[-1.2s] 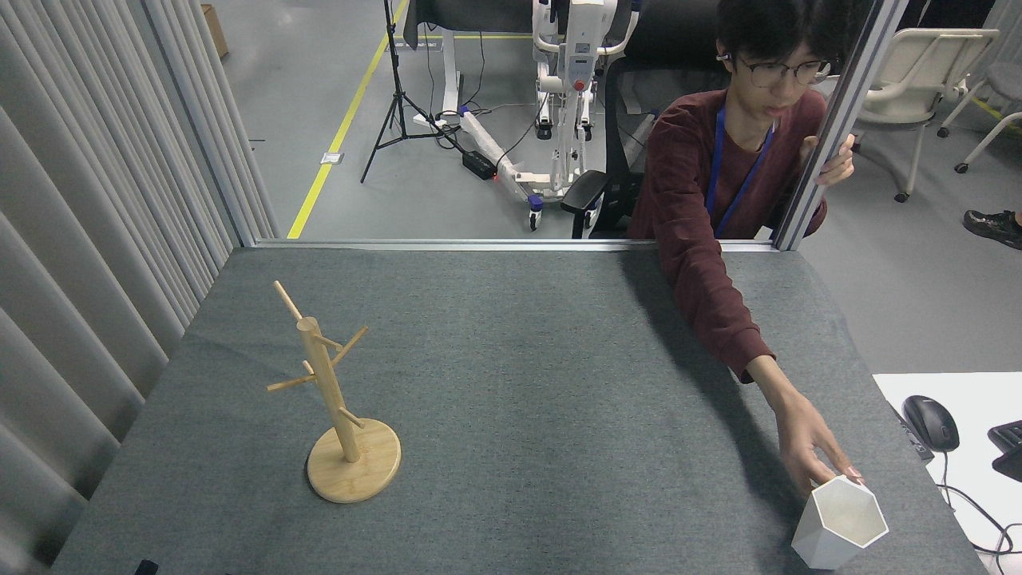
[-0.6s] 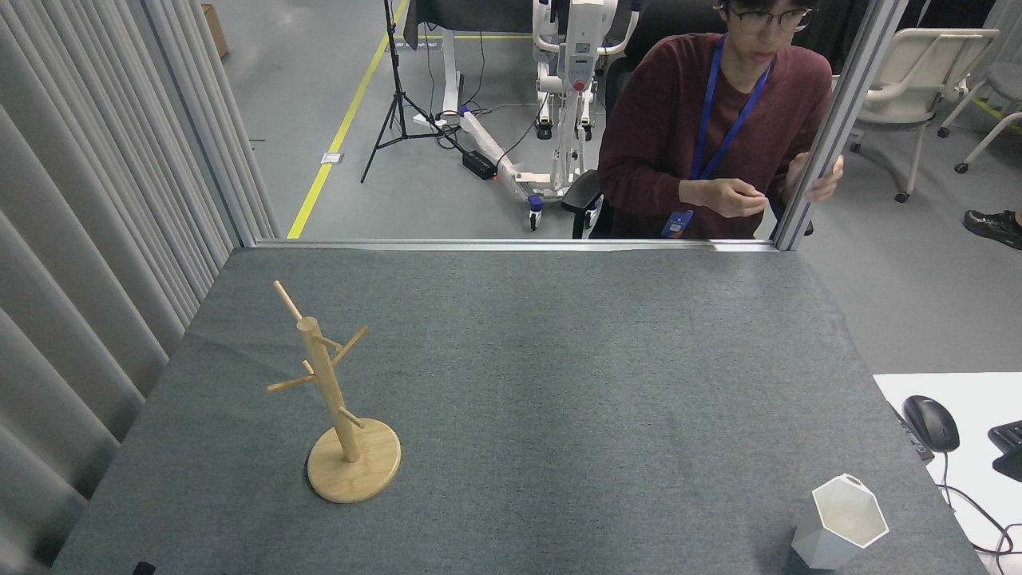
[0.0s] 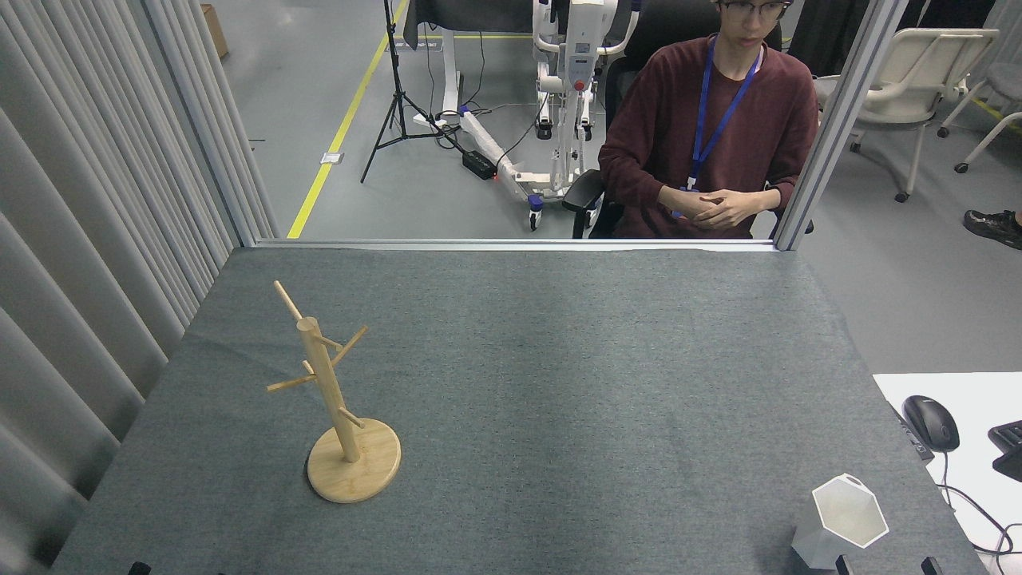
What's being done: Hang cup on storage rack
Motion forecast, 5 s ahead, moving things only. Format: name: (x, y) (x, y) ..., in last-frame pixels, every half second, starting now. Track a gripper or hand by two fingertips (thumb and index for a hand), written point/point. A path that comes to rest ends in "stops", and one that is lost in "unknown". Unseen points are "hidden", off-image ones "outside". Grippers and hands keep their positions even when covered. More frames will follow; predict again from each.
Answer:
white hexagonal cup: (840, 522) (840, 522) (840, 522) (837, 515) (820, 495) (741, 464) (595, 469) (531, 481) (520, 495) stops
hand on the left: (712, 196)/(722, 209) (732, 202)/(743, 215) (737, 205)/(748, 219) (743, 208)/(756, 223) (746, 212)/(759, 228) stops
robot's left gripper: (162, 563)/outside (151, 564)/outside (141, 566)/outside (131, 568)/outside (180, 548)/(252, 567) (465, 527)/outside (525, 516)/outside (523, 501)/(574, 562) (512, 480)/(566, 538) (528, 480)/(564, 522) (532, 482)/(563, 518)
robot's right gripper: (918, 552)/(840, 553) (897, 531)/(823, 532) (884, 519)/(812, 520) (853, 503)/(808, 503) (850, 477)/(810, 481) (747, 449)/(708, 465) (593, 451)/(555, 474) (539, 467)/(500, 495) (525, 479)/(486, 509) (521, 480)/(482, 510) (542, 476)/(473, 530)

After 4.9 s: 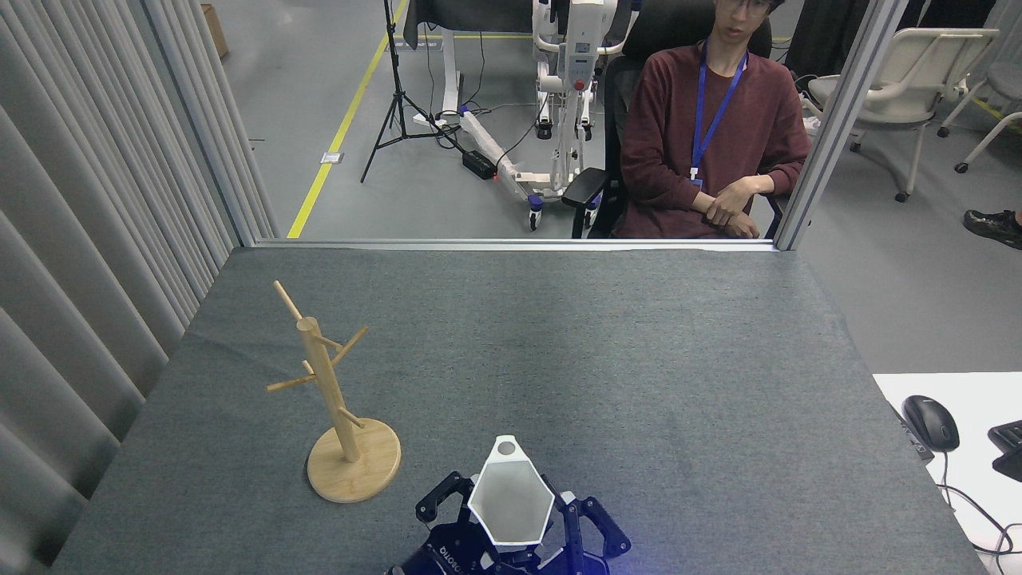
white hexagonal cup: (511, 497) (514, 490) (511, 488) (424, 467) (289, 453) (258, 441) (293, 419) (288, 419) (299, 423) stops
robot's left gripper: (531, 481)/(563, 518) (533, 481)/(565, 518) (533, 476)/(565, 513) (474, 451)/(509, 483) (269, 447)/(311, 463) (276, 407)/(309, 422) (294, 400)/(340, 427) (277, 399)/(342, 430) (203, 480)/(279, 495) (160, 538)/(236, 545) unknown
robot's right gripper: (529, 477)/(478, 516) (549, 470)/(480, 521) (615, 400)/(535, 435) (782, 493)/(709, 505) (808, 524)/(734, 531) (812, 527)/(737, 533) (814, 527)/(739, 532) (814, 529)/(739, 533) (813, 529)/(739, 534) (832, 559)/(756, 564) unknown

